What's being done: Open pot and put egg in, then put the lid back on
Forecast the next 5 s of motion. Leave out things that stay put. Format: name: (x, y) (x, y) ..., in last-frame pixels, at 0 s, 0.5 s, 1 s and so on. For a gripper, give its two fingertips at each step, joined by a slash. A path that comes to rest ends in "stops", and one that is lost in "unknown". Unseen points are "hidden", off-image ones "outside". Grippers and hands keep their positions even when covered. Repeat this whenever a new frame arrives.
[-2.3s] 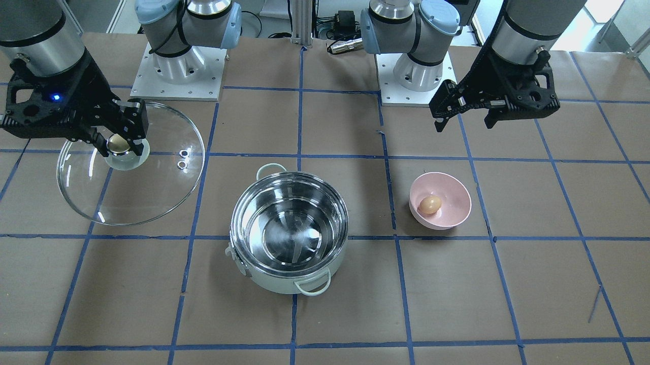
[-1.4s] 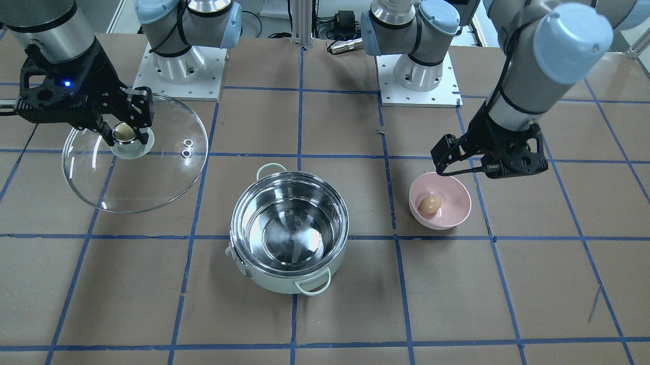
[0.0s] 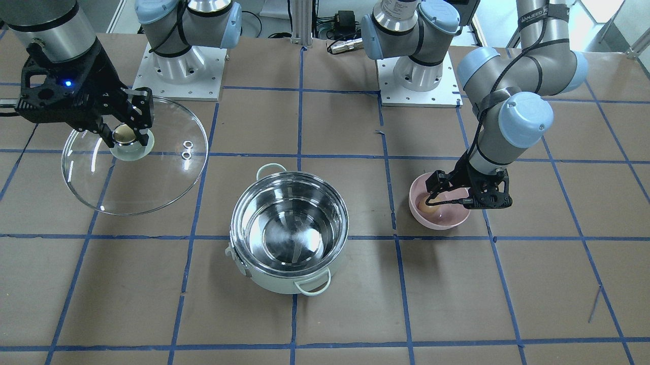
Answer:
robot's left gripper: (467, 197)/(432, 197) (464, 202)/(429, 194) (455, 201)/(422, 188) (453, 203)/(421, 188) (450, 207)/(419, 188) (448, 216)/(421, 193) (450, 221)/(424, 198) (448, 221)/(424, 198) (446, 219)/(425, 201) stops

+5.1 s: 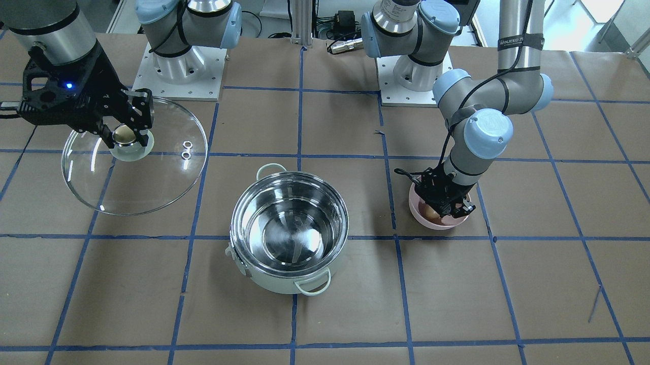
glass pot lid with knob: (135, 156) (135, 156) (135, 156) (135, 156) (135, 156) (135, 156) (135, 156) (135, 156) (136, 156) (140, 156) (154, 155)
brown egg: (431, 210) (434, 211) (427, 214) (393, 221) (364, 224) (337, 225) (318, 225) (317, 226) (321, 232) (324, 237) (324, 237)
robot's left gripper: (441, 217)/(428, 205) (445, 217)/(431, 206) (444, 218)/(426, 208) (413, 222)/(391, 215) (363, 227)/(341, 223) (337, 225)/(315, 223) (327, 225)/(305, 223) (326, 225)/(306, 224) (327, 225)/(306, 224) (343, 226)/(302, 223) (387, 212)/(341, 208)

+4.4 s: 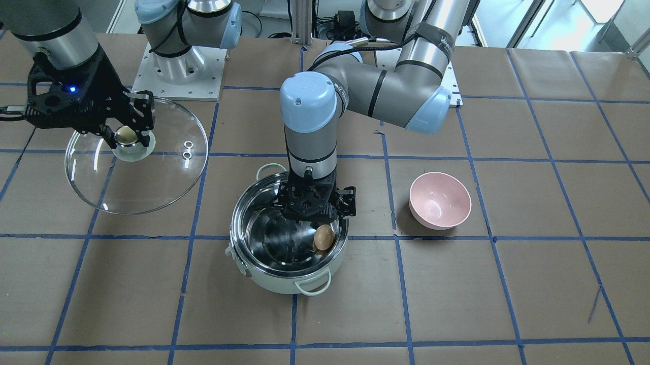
glass pot lid with knob: (137, 156) (151, 156) (187, 166) (253, 211) (281, 228) (290, 224) stops
robot's left gripper: (339, 225)/(299, 222) (375, 219)/(330, 215) (437, 171)/(389, 167) (469, 126)/(419, 124) (469, 123)/(419, 120) (503, 116)/(452, 115) (511, 115)/(460, 113) (507, 116)/(457, 114) (507, 114)/(457, 114) (506, 119)/(456, 118) (507, 123)/(457, 122)
robot's right gripper: (144, 145)/(115, 147) (147, 144)/(119, 145) (196, 151)/(167, 152) (272, 203)/(245, 205) (302, 216)/(277, 218) (305, 213)/(281, 214) (300, 213)/(276, 214) stops

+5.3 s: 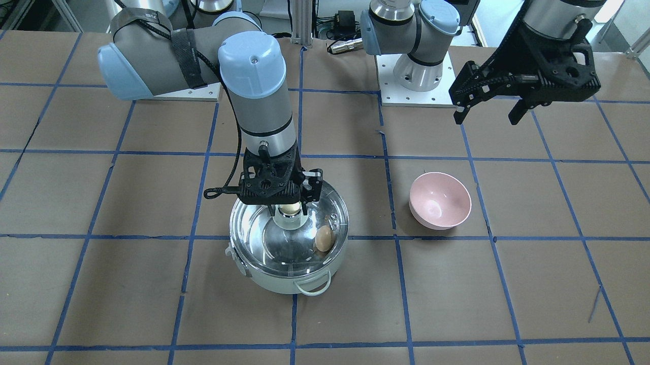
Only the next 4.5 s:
robot's right gripper: (303, 214)/(273, 214) (293, 215)/(261, 215) (247, 205)/(210, 202) (190, 173)/(146, 169) (171, 164)/(117, 159) (168, 163)/(113, 159) (160, 164)/(106, 161) (168, 162)/(114, 161) stops

